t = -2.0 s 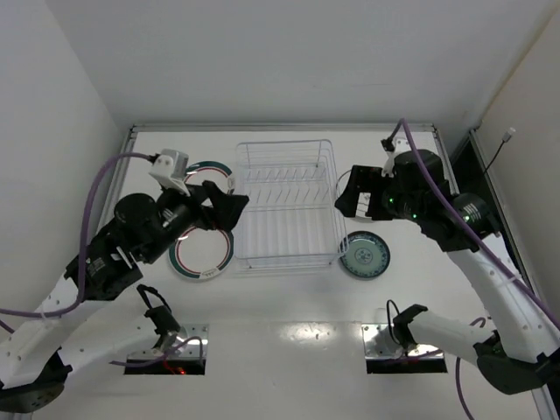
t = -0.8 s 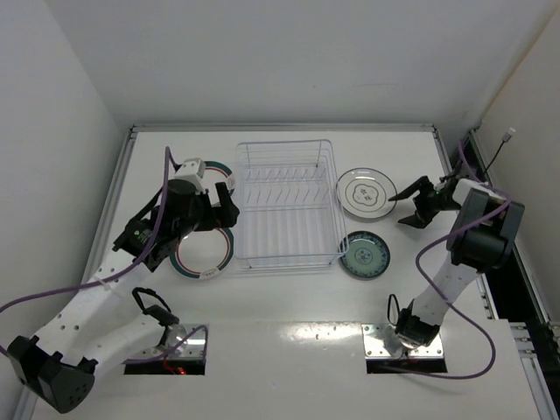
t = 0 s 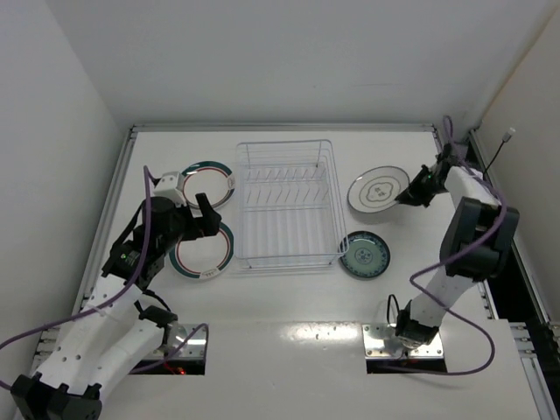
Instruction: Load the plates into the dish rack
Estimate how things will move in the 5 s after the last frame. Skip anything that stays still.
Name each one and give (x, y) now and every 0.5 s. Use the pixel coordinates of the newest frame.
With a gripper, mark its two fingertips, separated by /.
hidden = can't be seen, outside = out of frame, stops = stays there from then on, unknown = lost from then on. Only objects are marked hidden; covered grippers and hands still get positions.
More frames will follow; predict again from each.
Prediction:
white plate with thin dark rim: (379, 189) (381, 132) (344, 161) (331, 167) (323, 169) (321, 173) stops
small blue-green patterned plate: (364, 255) (364, 255) (364, 255) (364, 255) (364, 255) (364, 255) (364, 255) (364, 255) (364, 255) (375, 246) (382, 204)
robot's right gripper: (398, 199)/(398, 199) (401, 147)/(402, 148) (363, 167)/(363, 167) (343, 169)/(343, 169) (331, 174)/(335, 174) (370, 178)/(385, 181) (374, 270)/(379, 283) (380, 270)/(382, 279) (374, 267)/(376, 275) (384, 263)/(384, 263) (401, 231)/(401, 231)

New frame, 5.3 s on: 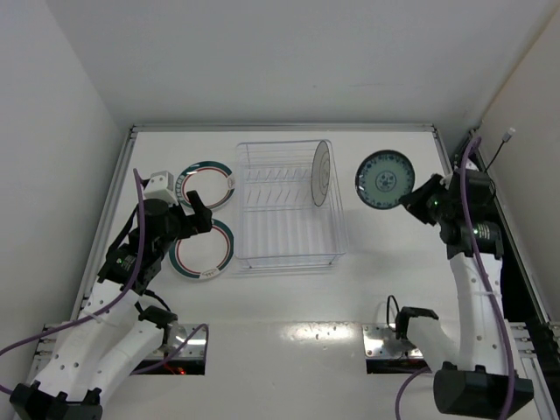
small blue-green patterned plate: (385, 179) (354, 158) (327, 149) (314, 150) hidden hidden (311, 181) stops
robot's left gripper: (179, 216)/(210, 210) (179, 216)/(209, 210) (179, 216)/(209, 210) (179, 216)/(210, 210) (179, 216)/(210, 210) (179, 216)/(210, 210) (179, 216)/(210, 210) (173, 222)/(204, 212) (152, 260)/(168, 233) (187, 283)/(193, 256) (198, 267)/(198, 267)
robot's right gripper: (402, 199)/(402, 199) (364, 162)/(364, 162) (344, 146)/(344, 146) (332, 152)/(332, 152) (326, 164)/(326, 164) (319, 182)/(319, 182) (312, 194)/(316, 194) (308, 160)/(322, 161) (317, 205)/(331, 204) (318, 208)/(331, 207) (323, 206)/(338, 206)

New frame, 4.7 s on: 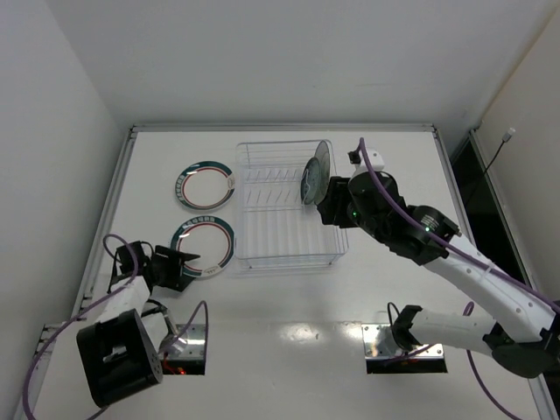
white plate with green and red rim: (202, 247) (201, 240) (199, 225) (210, 207) (195, 202) (206, 194) (229, 193) (240, 198) (241, 195) (243, 194) (249, 198)
robot's left gripper: (197, 273)/(198, 259) (196, 264)/(196, 264) (183, 244)/(183, 244) (201, 228)/(201, 228) (182, 219)/(183, 219) (187, 219)/(187, 219) (216, 221)/(216, 221) (221, 222)/(221, 222) (220, 217)/(220, 217) (221, 218)/(221, 218) (227, 222)/(227, 222)
robot's right gripper: (321, 206)/(335, 206) (324, 206)/(340, 207) (302, 212)/(320, 211) (262, 229)/(274, 231) (258, 224)/(268, 226) (255, 222)/(264, 223) (254, 221)/(260, 222) (268, 215)/(274, 215) (290, 214)/(302, 215) (298, 208)/(307, 207) (292, 207)/(301, 205)

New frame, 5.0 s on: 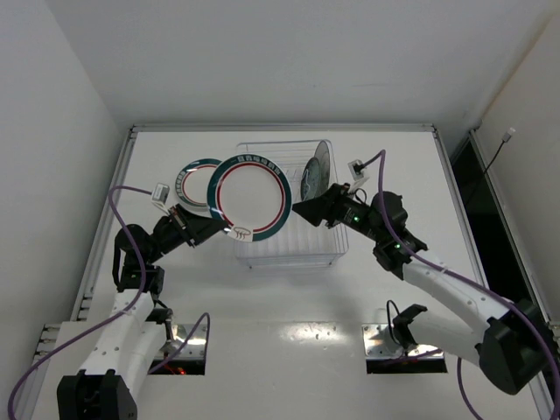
white plate with green and red rim: (249, 198) (251, 198) (267, 206) (294, 180) (307, 168) (306, 169) (304, 173) stops
robot's left gripper: (227, 221)/(227, 221) (229, 221)/(229, 221) (243, 228)/(243, 228) (223, 203)/(237, 199) (156, 218)/(184, 204) (153, 219)/(181, 204) (155, 220)/(184, 206) (156, 221)/(185, 207) (167, 230)/(179, 208) (191, 222)/(193, 202) (201, 205)/(201, 205)
robot's right gripper: (293, 206)/(302, 205) (294, 210)/(302, 207) (285, 212)/(291, 209) (311, 189)/(311, 189) (321, 158)/(322, 158) (321, 165)/(322, 165) (311, 174)/(311, 174) (304, 171)/(322, 171) (313, 157)/(334, 157) (331, 194)/(348, 191) (350, 216)/(366, 213)

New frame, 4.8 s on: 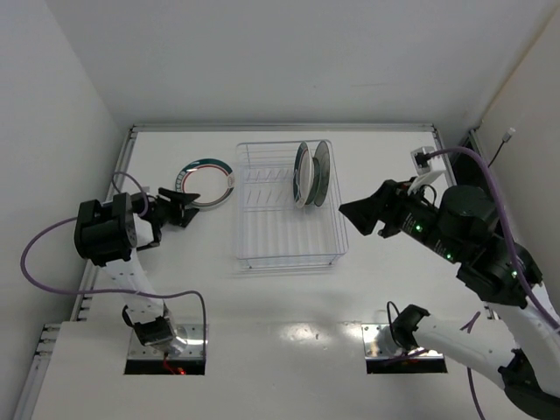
white plate with green and red rim: (205, 183) (205, 177) (177, 135) (230, 164) (269, 175) (298, 172) hidden hidden (291, 174) stops
robot's left gripper: (199, 207)/(199, 196) (199, 199)/(199, 199) (170, 164)/(170, 164) (217, 192)/(217, 192) (240, 214)/(240, 214) (216, 215)/(232, 205) (166, 231)/(194, 216) stops
robot's right gripper: (342, 206)/(358, 204) (362, 222)/(377, 219) (335, 235)/(353, 229) (291, 208)/(307, 201) (283, 202)/(296, 197) (317, 187)/(317, 187) (314, 161)/(314, 161) (309, 168)/(310, 168) (299, 182)/(302, 182) (285, 177)/(313, 177) (332, 196)/(368, 195)

